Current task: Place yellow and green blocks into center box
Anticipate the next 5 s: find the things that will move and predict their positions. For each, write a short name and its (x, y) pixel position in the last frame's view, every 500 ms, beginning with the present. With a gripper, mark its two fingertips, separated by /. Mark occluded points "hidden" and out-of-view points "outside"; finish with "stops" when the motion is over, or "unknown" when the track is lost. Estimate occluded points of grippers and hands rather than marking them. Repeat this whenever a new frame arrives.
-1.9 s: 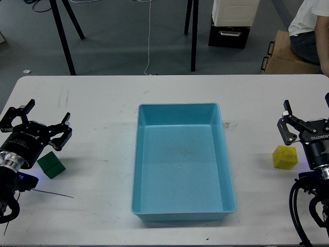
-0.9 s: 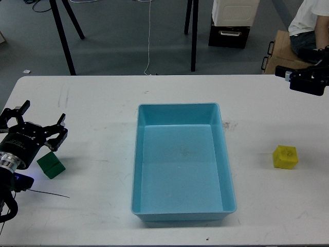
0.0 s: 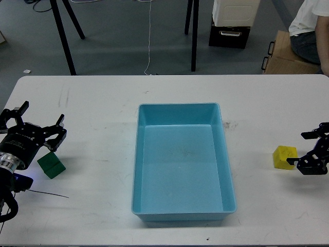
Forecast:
yellow block: (285, 157) (285, 157) (284, 152) (282, 142) (276, 117) (221, 118) (179, 139) (180, 156) (181, 160) stops
robot's left gripper: (32, 103)/(64, 116) (31, 103)/(63, 116) (31, 103)/(63, 116) (29, 104)/(62, 116) (29, 104)/(62, 116) (27, 103)/(60, 116) (26, 103)/(59, 115) (25, 103)/(57, 116) (8, 100)/(42, 113) outside outside
robot's right gripper: (292, 162)/(306, 138) (275, 163)/(288, 141) (281, 170)/(293, 148) (280, 170)/(287, 157) (279, 139)/(280, 137) (217, 96)/(218, 95) (179, 143)/(179, 141) (185, 174)/(183, 145) (164, 142)/(172, 115) (124, 63)/(144, 53) (106, 14)/(123, 25)

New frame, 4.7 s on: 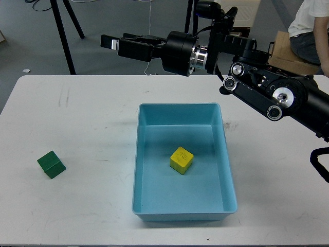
green block: (51, 165) (51, 165) (51, 165) (51, 165) (51, 165) (51, 165) (51, 165) (51, 165) (51, 165) (53, 157) (58, 133)
robot's left gripper: outside outside outside outside outside (43, 106)/(21, 84) (54, 145)/(37, 121) (45, 161)/(30, 137) (56, 164)/(41, 142) (60, 162)/(49, 148) (58, 146)/(56, 144)
robot's right gripper: (101, 37)/(121, 37) outside/(132, 10) outside/(149, 10) outside/(157, 13) outside/(199, 10) (277, 11)/(263, 33) (312, 57)/(295, 76) (323, 64)/(306, 83) (324, 67)/(306, 86) (324, 69)/(306, 88) (327, 70)/(309, 89)

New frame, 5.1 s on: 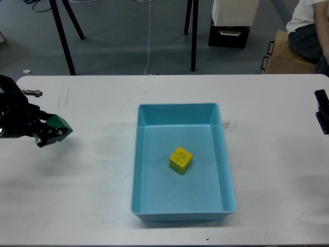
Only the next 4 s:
green block: (59, 128) (122, 114) (197, 124) (182, 144) (180, 149) (181, 156) stops
robot's left gripper: (61, 128)/(59, 125) (113, 82)/(111, 78) (207, 113)/(206, 107) (191, 141)/(190, 135) (188, 149)/(187, 135) (189, 156)/(186, 131) (201, 135)/(191, 106) (184, 29)/(165, 25) (99, 22)/(110, 52)
robot's right gripper: outside/(317, 89) outside outside outside outside outside outside outside/(316, 83) outside/(307, 67)

